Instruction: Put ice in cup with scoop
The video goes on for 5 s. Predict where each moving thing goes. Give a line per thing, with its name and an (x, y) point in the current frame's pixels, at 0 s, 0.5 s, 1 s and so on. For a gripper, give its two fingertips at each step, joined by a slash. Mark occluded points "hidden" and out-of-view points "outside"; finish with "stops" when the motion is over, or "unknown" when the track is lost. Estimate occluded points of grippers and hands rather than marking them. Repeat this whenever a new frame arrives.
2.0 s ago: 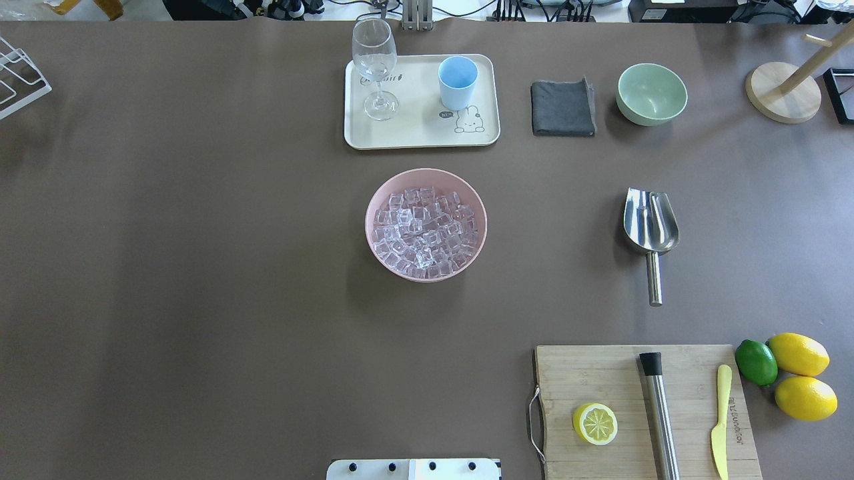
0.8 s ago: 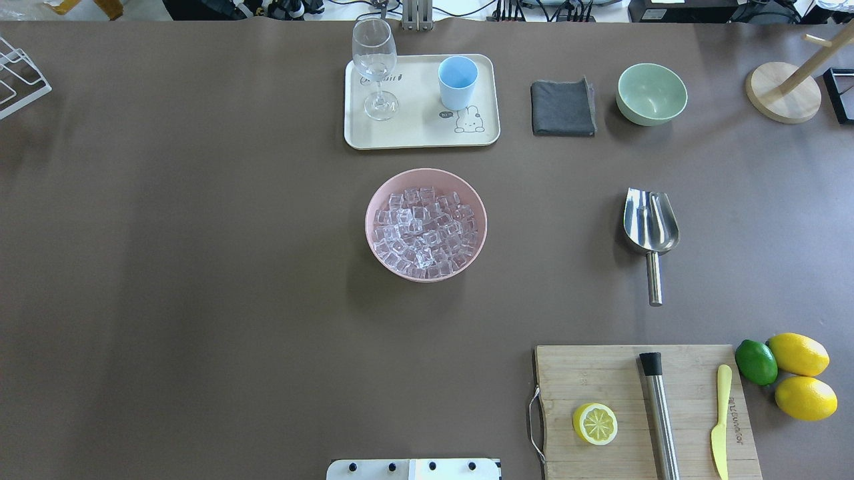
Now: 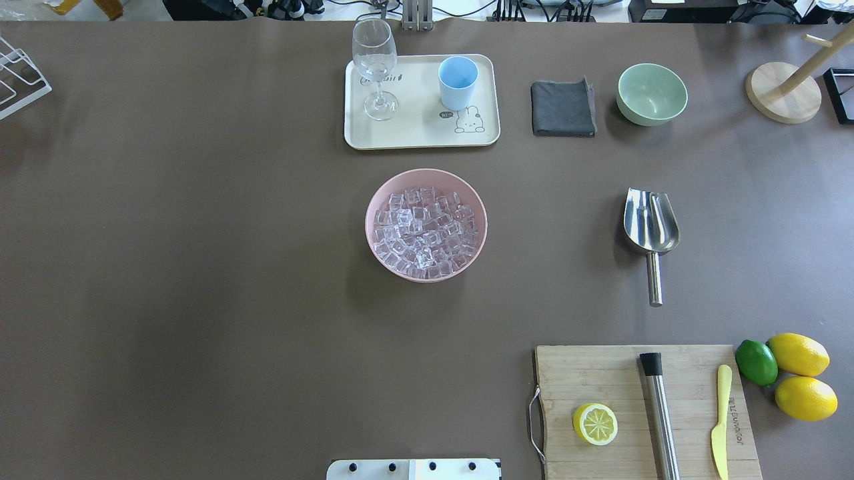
metal scoop: (651, 233) (651, 233) (651, 233) (651, 233) (651, 233) (651, 233) (653, 224) (654, 201) (638, 181) (620, 178) (594, 186)
robot's left gripper: outside (53, 166)/(81, 198) (204, 179)/(228, 217) (284, 205)/(307, 247) (313, 199)/(329, 242) (339, 193)/(347, 239) (355, 200)/(357, 245) (368, 201)/(369, 245) (376, 203)/(376, 248) (382, 200)/(382, 246) (384, 198)/(384, 244)
robot's right gripper: outside (776, 201)/(828, 212) (670, 252)/(722, 260) (641, 279)/(692, 285) (623, 276)/(673, 282) (627, 281)/(666, 286) (640, 285)/(652, 286) (647, 254)/(658, 255) (641, 240)/(653, 239) (646, 237)/(655, 229) (672, 237)/(677, 225)

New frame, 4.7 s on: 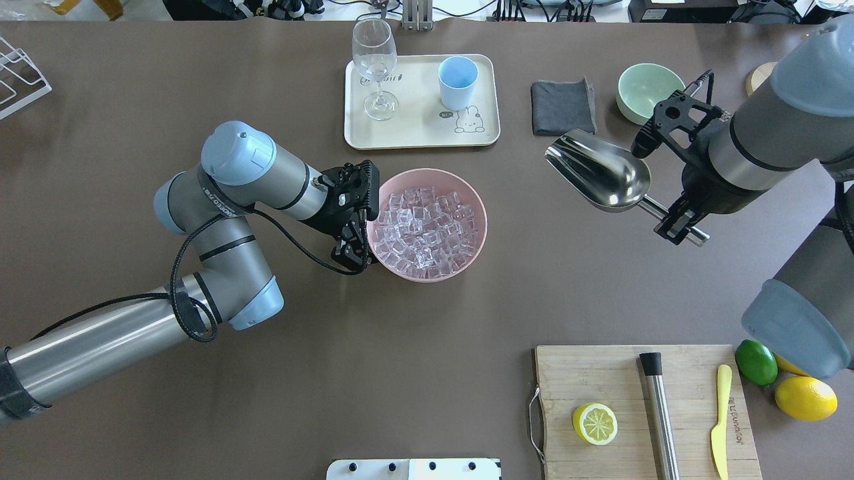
metal scoop: (612, 180) (582, 190) (551, 200) (526, 207) (511, 209) (491, 211) (475, 213) (464, 216) stops
robot's right gripper: (659, 234)/(667, 224) (667, 246)/(671, 232) (634, 234)/(635, 221) (595, 209)/(595, 196) (579, 216)/(578, 204) (558, 219)/(558, 207) (541, 224)/(541, 213) (530, 223)/(531, 212) (517, 225)/(518, 214) stops

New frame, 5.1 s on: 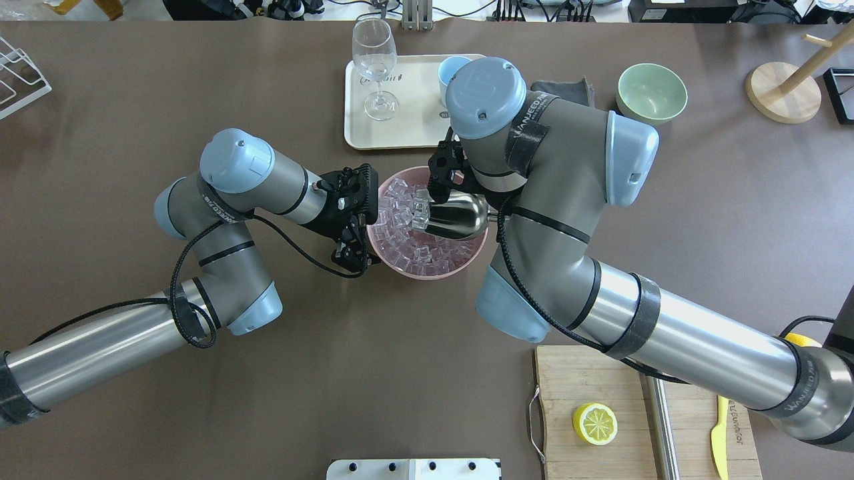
metal scoop: (467, 215) (462, 211) (457, 203) (451, 196) (479, 178) (536, 127) (549, 94) (542, 79) (534, 67) (524, 66) (515, 82)
few clear ice cubes: (419, 209) (415, 203) (415, 196) (416, 189) (464, 180) (532, 137) (542, 103) (536, 87) (528, 74) (517, 72) (504, 85)
robot's left gripper: (383, 200)/(384, 246) (383, 200)/(383, 246) (382, 201)/(383, 247) (380, 201)/(381, 247) (380, 202)/(381, 247) (380, 203)/(381, 248) (378, 203)/(379, 249) (377, 203)/(378, 249) (366, 189)/(370, 234) (319, 160)/(328, 204) (242, 140)/(258, 183)
robot's right gripper: (519, 231)/(522, 220) (513, 231)/(516, 220) (503, 233)/(506, 222) (491, 227)/(494, 216) (529, 219)/(532, 208) (581, 173)/(585, 163) (588, 149)/(594, 141) (574, 112)/(582, 107) (559, 97)/(568, 92) (546, 98)/(556, 93) (542, 115)/(552, 110)

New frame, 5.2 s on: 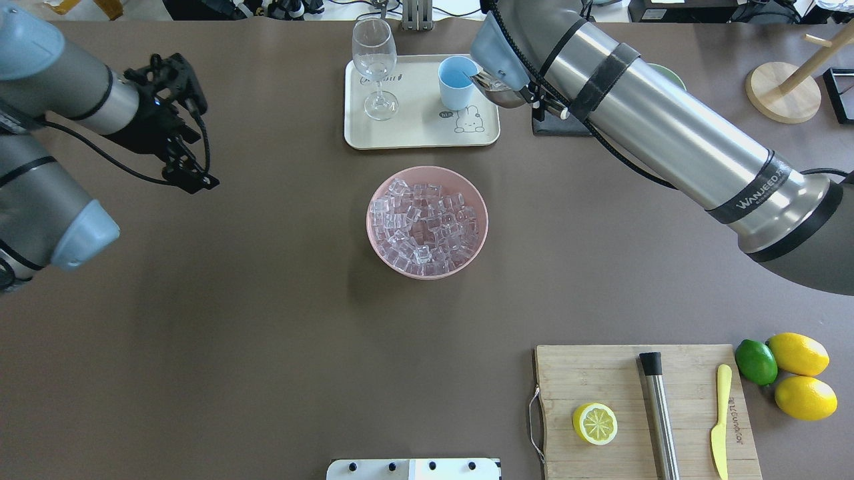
metal scoop: (511, 91) (503, 90) (497, 85) (496, 82) (541, 63) (606, 111) (672, 160) (661, 200) (640, 231) (635, 234) (631, 237)
few clear ice cubes: (498, 91) (480, 86) (459, 84) stops
robot's left gripper: (197, 131)/(216, 174) (58, 102)/(89, 137) outside/(10, 124) outside outside outside outside stops
robot's right gripper: (538, 121)/(548, 116) (530, 120)/(539, 115) (526, 110)/(535, 104) (528, 105)/(537, 99) (574, 96)/(584, 91) (651, 150)/(663, 145) (695, 207)/(708, 206) (662, 257)/(675, 257) (648, 281)/(660, 280) (646, 289)/(658, 288) (638, 293)/(657, 291)

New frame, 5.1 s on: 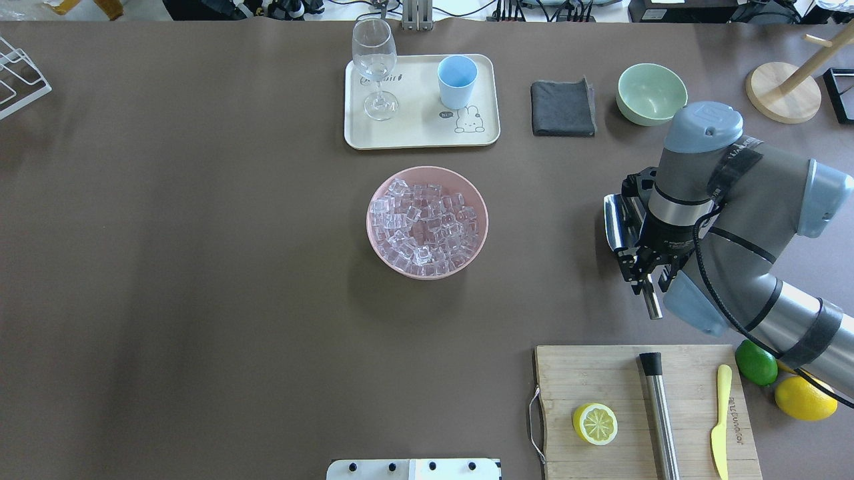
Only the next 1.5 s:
robot's right gripper: (637, 292)/(655, 290) (629, 268)/(675, 264) (677, 175)/(730, 176) (828, 124)/outside

